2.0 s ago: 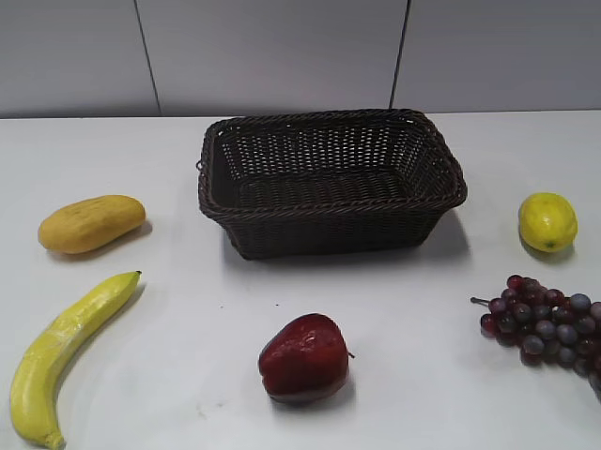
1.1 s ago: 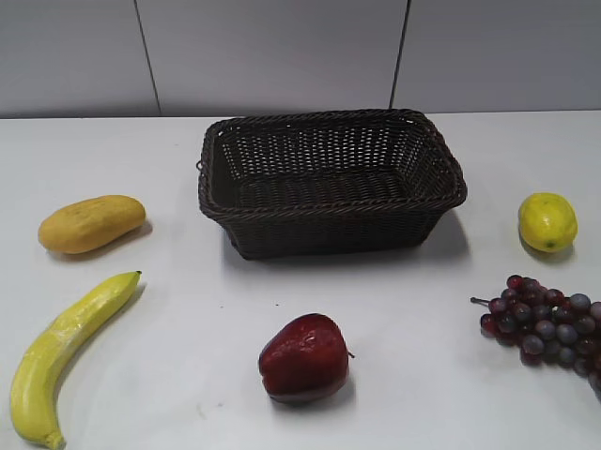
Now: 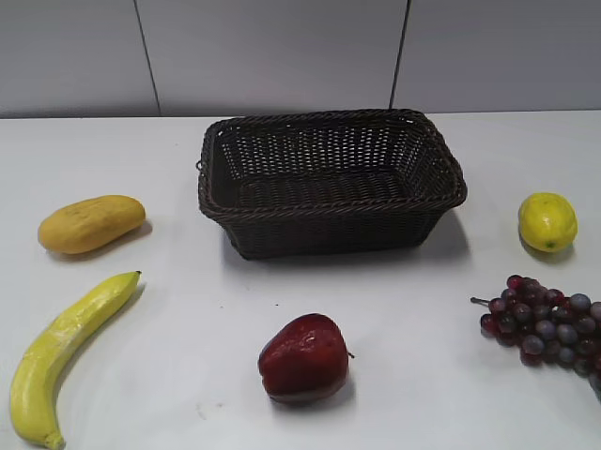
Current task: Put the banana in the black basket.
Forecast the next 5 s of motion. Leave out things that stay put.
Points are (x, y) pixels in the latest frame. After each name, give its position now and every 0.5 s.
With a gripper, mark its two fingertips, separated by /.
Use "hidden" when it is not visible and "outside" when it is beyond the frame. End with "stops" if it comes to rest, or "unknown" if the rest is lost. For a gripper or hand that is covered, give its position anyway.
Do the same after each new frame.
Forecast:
yellow banana: (60, 351) (60, 351) (60, 351) (60, 351) (60, 351) (57, 341) (69, 236) (142, 110) (251, 60) (294, 102) (309, 114)
robot's left gripper: outside outside outside outside/(27, 359) (34, 343)/(78, 368) (53, 361)/(77, 374) (49, 254)/(72, 269) (132, 69)/(153, 88) (247, 62)/(261, 84) (291, 96)/(296, 121) (307, 102)/(311, 126)

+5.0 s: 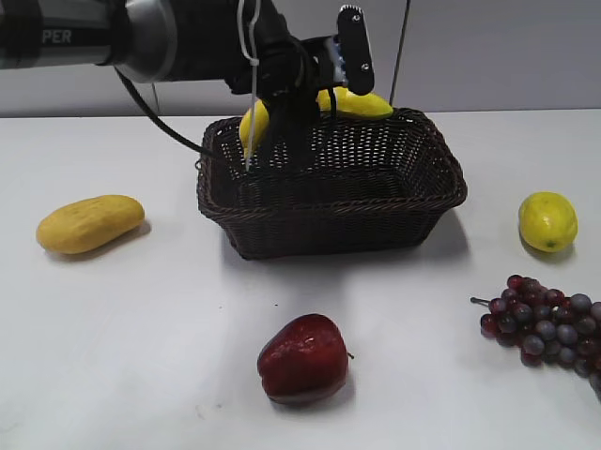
yellow banana: (308, 111) (320, 148) (314, 180) (313, 190) stops
robot's left gripper: (306, 101)/(310, 126) (319, 131)/(323, 154) (307, 99)/(321, 149) (205, 44)/(236, 93) (40, 67)/(90, 79) outside outside outside stops

